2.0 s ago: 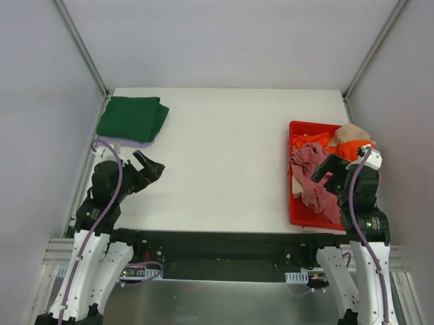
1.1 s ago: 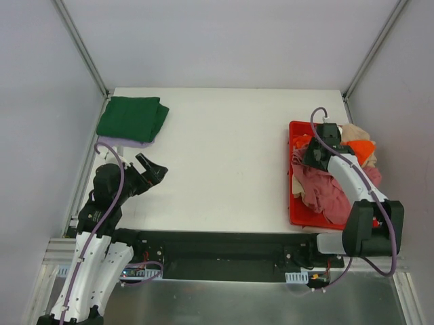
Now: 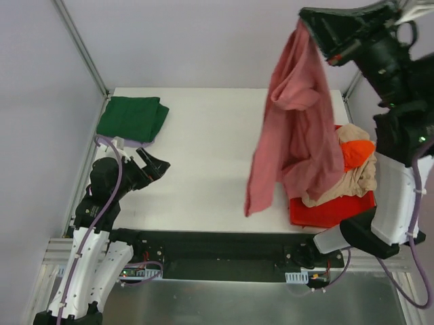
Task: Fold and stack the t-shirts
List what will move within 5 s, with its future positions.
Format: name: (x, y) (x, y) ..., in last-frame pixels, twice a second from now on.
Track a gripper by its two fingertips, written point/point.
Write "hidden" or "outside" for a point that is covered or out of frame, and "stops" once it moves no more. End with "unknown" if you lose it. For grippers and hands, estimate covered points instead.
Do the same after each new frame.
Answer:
pink t-shirt: (298, 127) (228, 145) (241, 166) (231, 178) (231, 179) (232, 179) (218, 181) (190, 184) (191, 185) (195, 186) (200, 176)
robot's left gripper: (150, 172)/(168, 163) (152, 174)/(169, 163) (151, 174)/(168, 162) (159, 178)/(175, 165) (151, 193)/(165, 182) (155, 176)/(156, 175) (133, 184)/(134, 183) (116, 195)/(116, 195) (118, 194)/(119, 194) (125, 189)/(125, 189) (113, 133)/(114, 132)
robot's right gripper: (301, 10)/(301, 10) (175, 50)/(175, 50) (201, 92)/(202, 92) (228, 160)/(251, 153) (252, 194)/(273, 189) (244, 207)/(265, 200) (246, 208)/(269, 202) (229, 215)/(248, 206) (232, 215)/(251, 208) (240, 200)/(240, 200) (268, 171)/(268, 171)

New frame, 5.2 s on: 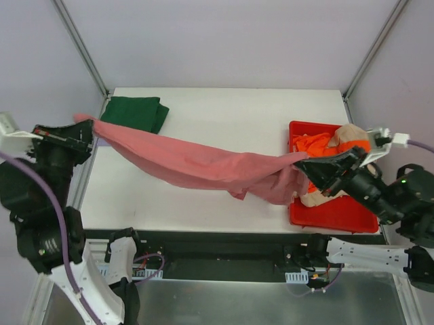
pink t-shirt: (203, 166) (181, 176) (194, 167) (202, 162) (202, 162) (202, 162) (202, 162) (199, 160) stops
robot's left gripper: (90, 118)/(90, 117) (35, 114)/(35, 113) (85, 113)/(85, 113) (128, 115)/(129, 115) (125, 117)/(141, 101) (134, 173)/(148, 154) (155, 200)/(172, 184) (142, 197)/(158, 180) (138, 196)/(155, 179) (118, 210)/(129, 190) (127, 216)/(132, 205)
robot's right gripper: (295, 159)/(295, 159) (315, 141)/(315, 141) (293, 97)/(293, 97) (271, 103)/(271, 103) (257, 91)/(275, 95) (247, 160)/(268, 159) (255, 195)/(267, 195) (259, 185)/(259, 185) (245, 171)/(258, 171) (255, 176)/(277, 177) (255, 181)/(276, 182)

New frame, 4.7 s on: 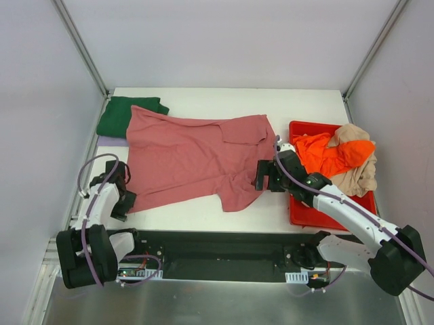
pink t-shirt: (197, 161) (197, 161) (197, 161) (197, 161) (197, 161) (197, 161) (199, 160) (196, 150) (192, 164) (206, 189) (200, 180)
robot's left gripper: (124, 219)/(130, 207) (131, 205)/(132, 204) (128, 202)/(129, 202) (127, 202)/(127, 201) (126, 202)/(126, 202) (125, 200)/(125, 199) (126, 190)/(126, 189) (95, 137)/(95, 137) (39, 118)/(40, 117) (41, 111)/(41, 111) (111, 107)/(111, 106)
robot's right gripper: (255, 183)/(277, 183) (255, 181)/(277, 182) (253, 192)/(273, 193) (257, 194)/(266, 195) (249, 185)/(255, 185) (259, 191)/(259, 192) (263, 194)/(263, 194) (287, 137)/(287, 137) (379, 103)/(379, 103) (375, 76)/(375, 76) (289, 77)/(289, 77)

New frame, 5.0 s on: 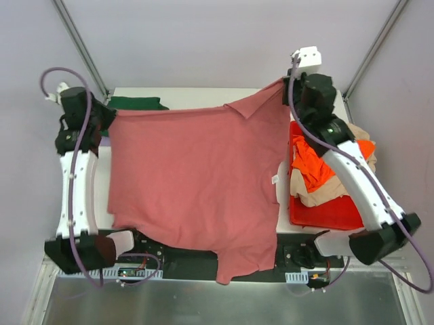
pink t-shirt: (199, 179) (211, 173) (212, 173) (210, 182) (210, 185) stops
robot's left gripper: (114, 109)/(114, 109) (143, 120)/(143, 120) (146, 117)/(147, 116) (144, 139)/(145, 138) (144, 153)/(144, 153) (141, 162)/(143, 161) (132, 167)/(151, 153) (136, 194)/(154, 178) (135, 196)/(153, 180) stops
robot's right gripper: (288, 80)/(288, 80) (273, 86)/(273, 86) (270, 92)/(270, 92) (274, 122)/(274, 122) (276, 153)/(276, 153) (275, 173)/(279, 174) (252, 180)/(267, 176) (236, 182)/(243, 178) (240, 182)/(244, 180) stops

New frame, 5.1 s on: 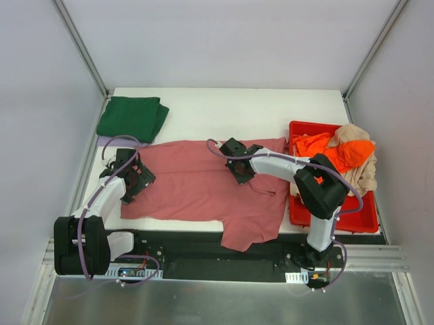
robot's left gripper: (133, 198)/(151, 182) (133, 198)/(151, 182) (133, 198)/(151, 182) (134, 195)/(151, 178) (140, 173)/(158, 157) (141, 171)/(158, 156) (137, 164)/(154, 149) (130, 215)/(143, 194) (127, 224)/(135, 207) (126, 219)/(132, 206) (129, 210)/(130, 207)
robot's right gripper: (245, 180)/(245, 180) (242, 179)/(242, 179) (234, 186)/(234, 186) (224, 189)/(243, 182) (251, 176)/(272, 175) (250, 169)/(270, 167) (249, 157)/(269, 154) (260, 179)/(281, 177) (265, 183)/(287, 182) (264, 184)/(285, 183) (262, 189)/(283, 187)

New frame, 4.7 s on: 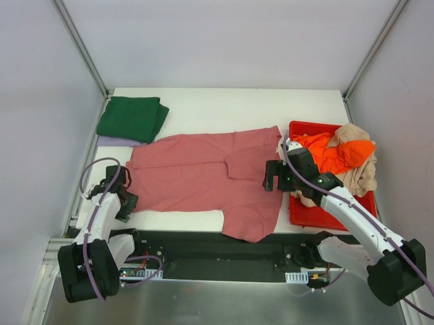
pink t-shirt: (210, 179) (210, 179) (210, 179) (210, 179) (210, 178) (210, 180) (210, 182) (207, 173) (205, 171) stops
robot's left gripper: (127, 218)/(132, 207) (129, 206)/(130, 206) (128, 204)/(129, 203) (129, 205)/(129, 204) (129, 205)/(129, 204) (126, 199)/(127, 199) (124, 203)/(124, 202) (125, 187)/(125, 186) (126, 179)/(126, 178) (126, 175)/(126, 175) (123, 176)/(129, 167)
robot's right gripper: (264, 184)/(285, 183) (260, 195)/(280, 192) (251, 230)/(268, 218) (244, 243)/(258, 232) (247, 235)/(250, 233) (247, 234)/(247, 234) (250, 228)/(250, 228) (257, 188)/(257, 188) (255, 168)/(255, 168) (249, 158)/(249, 158) (245, 153)/(247, 149)

